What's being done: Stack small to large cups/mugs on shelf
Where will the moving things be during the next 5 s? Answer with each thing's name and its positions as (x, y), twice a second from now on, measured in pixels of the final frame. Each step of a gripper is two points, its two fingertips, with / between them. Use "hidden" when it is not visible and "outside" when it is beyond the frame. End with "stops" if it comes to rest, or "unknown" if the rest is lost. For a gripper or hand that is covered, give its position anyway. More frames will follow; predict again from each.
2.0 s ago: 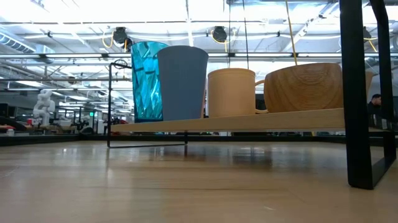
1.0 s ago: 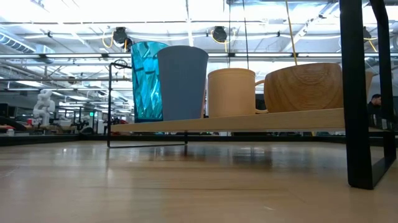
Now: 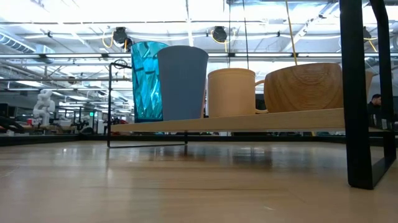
clear glass mug with white lower part: hidden hidden hidden (208, 1) (217, 10) (226, 20) (236, 29) (246, 46) (242, 63) (236, 76) (237, 76)
robot's left gripper: outside outside outside outside outside outside outside outside (230, 15)/(229, 15) (222, 36)/(222, 35) (234, 29)/(229, 25)

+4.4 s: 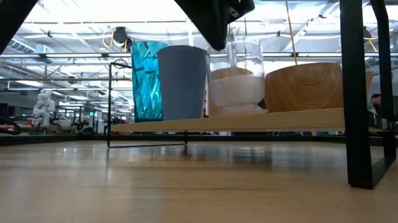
robot's left gripper: (225, 31)/(225, 31) (231, 31)/(228, 29) (237, 24)/(230, 17) outside outside outside outside outside (134, 6)/(134, 6) (123, 15)/(123, 15) (115, 33)/(115, 33)
robot's right gripper: outside outside outside outside outside outside outside outside outside (309, 3)/(309, 3) (301, 24)/(301, 24)

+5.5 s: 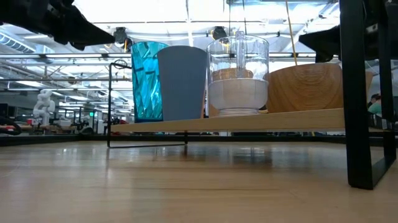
robot's left gripper: (118, 35)/(118, 35) (117, 37)/(117, 37) (116, 39)/(116, 39) (116, 39)/(116, 38) (116, 39)/(116, 39) (104, 43)/(104, 43) (95, 41)/(95, 41) (89, 52)/(89, 52) (85, 38)/(85, 38) stops
robot's right gripper: (301, 40)/(301, 40) (306, 47)/(306, 47) (313, 52)/(313, 52) (317, 56)/(317, 56) (314, 58)/(314, 58) stops

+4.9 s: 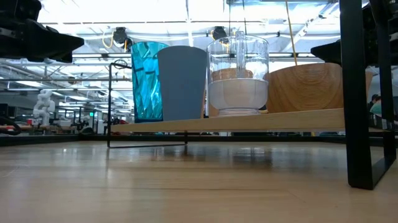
robot's left gripper: (84, 37)/(83, 37) (91, 47)/(91, 47) (95, 46)/(95, 46) (98, 52)/(98, 52) (98, 52)/(98, 52) (98, 51)/(98, 51) (94, 49)/(94, 49) (92, 47)/(92, 47) (93, 45)/(92, 44) stops

